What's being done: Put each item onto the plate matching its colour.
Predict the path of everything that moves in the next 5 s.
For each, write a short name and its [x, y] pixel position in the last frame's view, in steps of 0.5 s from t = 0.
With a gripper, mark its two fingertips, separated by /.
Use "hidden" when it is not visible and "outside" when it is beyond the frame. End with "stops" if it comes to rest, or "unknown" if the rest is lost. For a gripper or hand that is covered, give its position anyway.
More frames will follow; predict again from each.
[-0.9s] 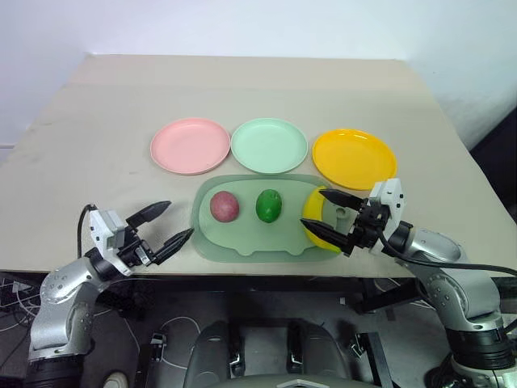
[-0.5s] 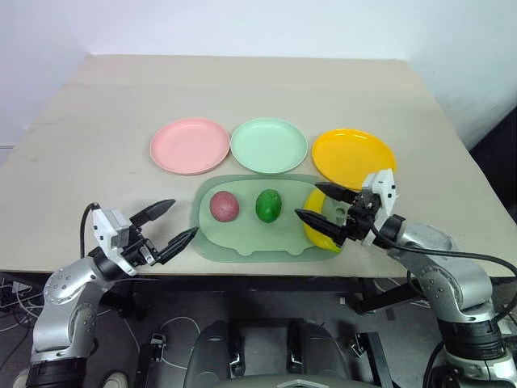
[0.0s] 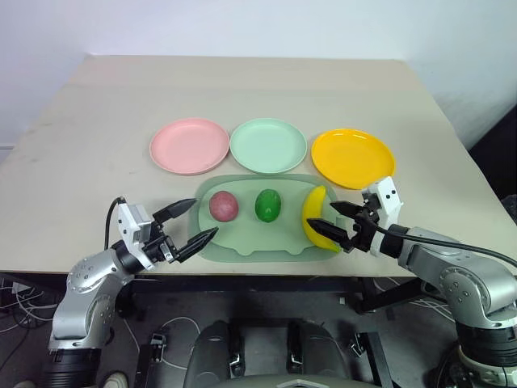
yellow banana: [315, 220] [312, 218] [309, 201] [329, 157] [338, 151] [335, 154] stops
green lime: [268, 205] [268, 205] [268, 205] [265, 205] [262, 205] [261, 205] [261, 205] [257, 205] [252, 204] [257, 188] [264, 150]
reddish-purple passion fruit: [225, 206] [225, 206] [224, 206] [221, 206] [217, 207] stops
left gripper: [196, 200]/[218, 228] [199, 191]/[220, 221] [198, 187]/[220, 216] [197, 185]/[220, 215] [195, 187]/[218, 216] [191, 187]/[216, 216] [189, 185]/[213, 213] [187, 183]/[211, 212] [186, 181]/[209, 210] stops
right gripper: [330, 204]/[306, 219] [324, 216]/[302, 229] [320, 209]/[303, 219] [338, 167]/[320, 176] [346, 156]/[328, 164] [351, 148]/[325, 158] [300, 162]/[274, 171] [276, 185]/[253, 191] [264, 200]/[244, 206] [269, 185]/[250, 191] [275, 148]/[256, 153]

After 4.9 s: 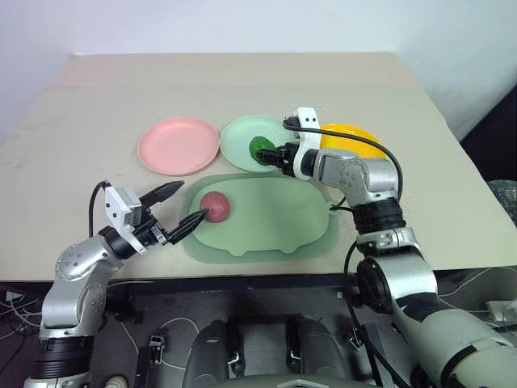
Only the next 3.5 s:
reddish-purple passion fruit: [215, 207] [211, 208] [214, 207] [216, 206] [219, 203] [224, 200] [213, 189] [187, 167]
left gripper: [184, 182]/[208, 209] [179, 176]/[205, 203] [186, 179]/[212, 202] [193, 182]/[218, 202] [205, 186]/[229, 206] [219, 186]/[239, 204] [209, 175]/[229, 189] [180, 156]/[203, 164]
right gripper: [275, 149]/[257, 154] [275, 143]/[251, 149] [276, 153]/[254, 166] [277, 163]/[256, 182] [283, 168]/[262, 189] [294, 167]/[271, 186] [296, 169]/[273, 189] [290, 179]/[268, 200]

